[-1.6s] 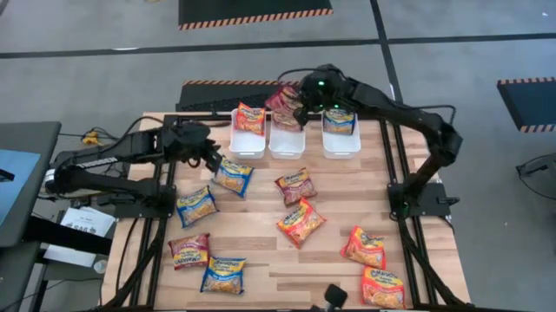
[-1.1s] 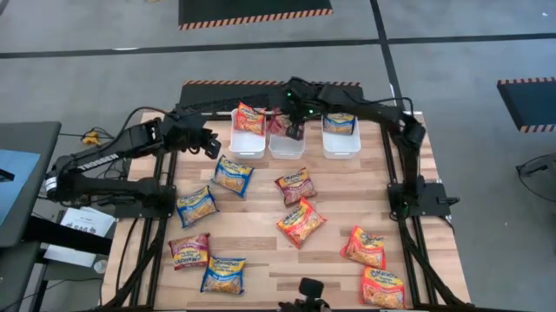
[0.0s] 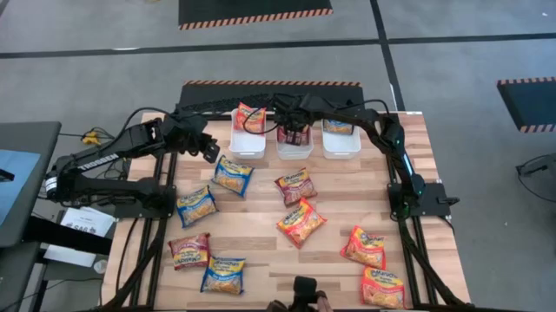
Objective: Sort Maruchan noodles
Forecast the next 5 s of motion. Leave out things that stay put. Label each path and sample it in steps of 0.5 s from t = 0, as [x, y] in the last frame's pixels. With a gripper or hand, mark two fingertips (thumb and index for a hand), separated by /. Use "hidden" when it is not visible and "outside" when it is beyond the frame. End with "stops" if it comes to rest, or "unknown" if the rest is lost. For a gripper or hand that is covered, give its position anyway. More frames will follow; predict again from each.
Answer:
orange noodle packet: [301, 223] [301, 223] [301, 223] [301, 223] hidden [301, 223] [301, 223] [301, 223] [293, 225] [284, 227] [275, 229]
robot's left gripper: [212, 137]/[217, 140] [218, 148]/[222, 151] [214, 163]/[215, 166] [204, 190]/[205, 193] [216, 222]/[217, 227] [224, 243]/[224, 249] [225, 255]/[225, 261] [229, 261]/[228, 267] [230, 265]/[230, 270] [228, 269]/[228, 270] [227, 270]/[227, 270]
robot's right gripper: [294, 126]/[295, 122] [297, 127]/[301, 118] [293, 165]/[297, 156] [295, 212]/[298, 201] [302, 237]/[305, 225] [322, 200]/[326, 188] [336, 197]/[341, 187] [329, 206]/[334, 196] [323, 214]/[328, 204] [312, 222]/[316, 214] [283, 221]/[290, 214]

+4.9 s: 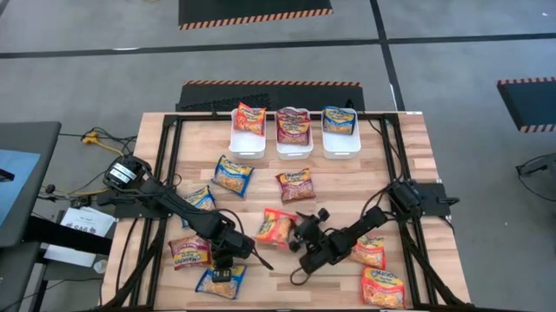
orange noodle packet: [277, 229] [265, 231] [252, 232] stops
robot's right gripper: [290, 218]/[297, 212] [266, 233]/[271, 226] [256, 225]/[263, 219] [255, 212]/[262, 208] [255, 204]/[262, 199] [255, 199]/[262, 195] [247, 224]/[252, 220] [248, 230]/[252, 224] [263, 190]/[265, 182] [280, 190]/[278, 182] [283, 230]/[275, 221]

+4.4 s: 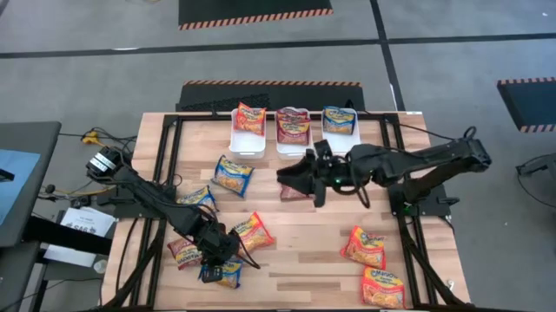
blue noodle packet: [221, 270] [221, 270] [221, 270] [223, 271] [225, 271] [227, 271] [227, 271] [228, 271] [228, 270] [231, 268] [236, 268]
robot's left gripper: [223, 266]/[223, 266] [223, 266]/[223, 266] [223, 266]/[223, 266] [224, 266]/[224, 266] [226, 266]/[226, 266] [228, 264]/[228, 264] [212, 281]/[212, 281] [215, 287]/[215, 287] [211, 280]/[211, 280] [217, 279]/[217, 279] [222, 279]/[222, 279]
robot's right gripper: [278, 180]/[277, 172] [287, 230]/[279, 221] [305, 286]/[294, 272] [310, 277]/[310, 265] [291, 282]/[293, 270] [266, 271]/[268, 260] [264, 265]/[266, 255] [259, 257]/[263, 249] [253, 250]/[258, 244] [246, 265]/[251, 259] [250, 265]/[255, 260]

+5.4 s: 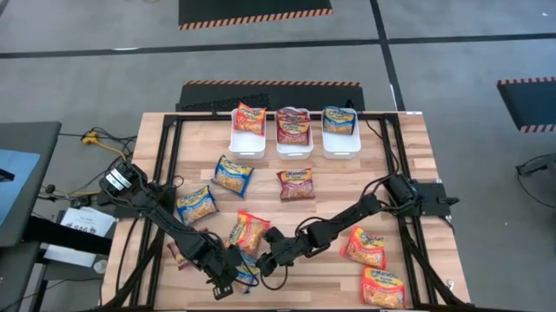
blue noodle packet: [241, 270] [244, 272] [244, 274] [245, 272] [257, 263] [279, 221] [304, 182] [329, 146] [342, 126] [340, 130] [340, 132]
robot's left gripper: [227, 278]/[227, 278] [234, 279]/[234, 279] [235, 278]/[235, 278] [235, 277]/[235, 277] [234, 271]/[234, 271] [241, 237]/[241, 237] [241, 194]/[241, 194] [238, 156]/[238, 156] [236, 143]/[236, 143] [236, 142]/[236, 142] [234, 137]/[234, 137]
robot's right gripper: [255, 267]/[262, 262] [253, 274]/[259, 270] [253, 279]/[258, 275] [258, 277]/[258, 277] [268, 268]/[268, 268] [288, 231]/[288, 231] [324, 166]/[324, 166] [351, 128]/[351, 128] [351, 122]/[351, 122] [349, 123]/[349, 121] [350, 127]/[352, 119]

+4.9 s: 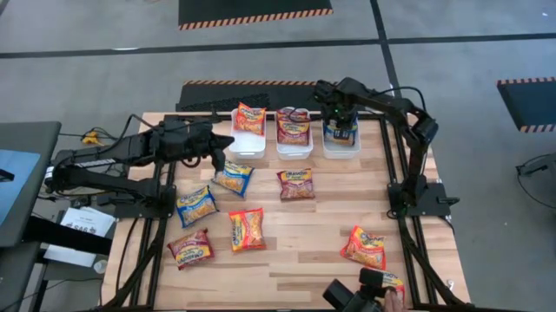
orange noodle packet: [247, 230] [247, 230] [247, 230] [247, 230] [247, 230] [247, 230] [247, 230] [253, 230] [256, 230] [260, 230] [249, 227]
human hand: [360, 310]/[391, 291] [370, 310]/[401, 302] outside outside outside outside outside outside outside outside outside
robot's left gripper: [234, 138]/[234, 138] [233, 135]/[235, 138] [230, 131]/[234, 134] [227, 184]/[232, 184] [227, 206]/[232, 206] [226, 217]/[231, 219] [232, 228]/[238, 229] [239, 233]/[245, 234] [244, 226]/[245, 226] [252, 231]/[252, 231] [246, 225]/[246, 225]
robot's right gripper: [349, 127]/[350, 119] [350, 115]/[353, 106] [348, 110]/[354, 100] [339, 137]/[345, 129] [332, 159]/[338, 150] [325, 178]/[332, 169] [321, 188]/[327, 178] [319, 189]/[325, 179] [318, 189]/[324, 179] [318, 187]/[324, 178] [310, 185]/[317, 176]

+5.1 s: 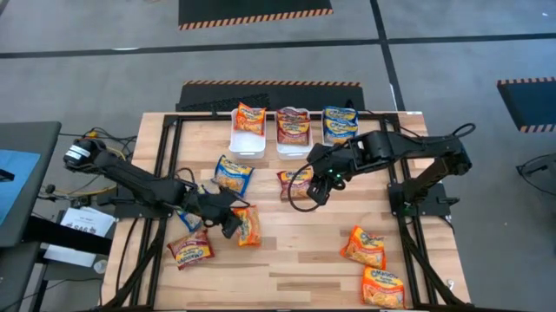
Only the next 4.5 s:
orange noodle packet: [246, 226] [241, 209] [239, 204] [237, 203] [237, 203] [237, 203] [238, 203] [240, 207] [243, 214] [246, 219]
robot's left gripper: [244, 222]/[244, 222] [239, 206]/[239, 206] [238, 205]/[238, 205] [235, 191]/[237, 194] [221, 191]/[225, 195] [222, 187]/[225, 189] [222, 193]/[225, 195] [230, 202]/[233, 203] [236, 210]/[237, 210] [237, 213]/[237, 213]

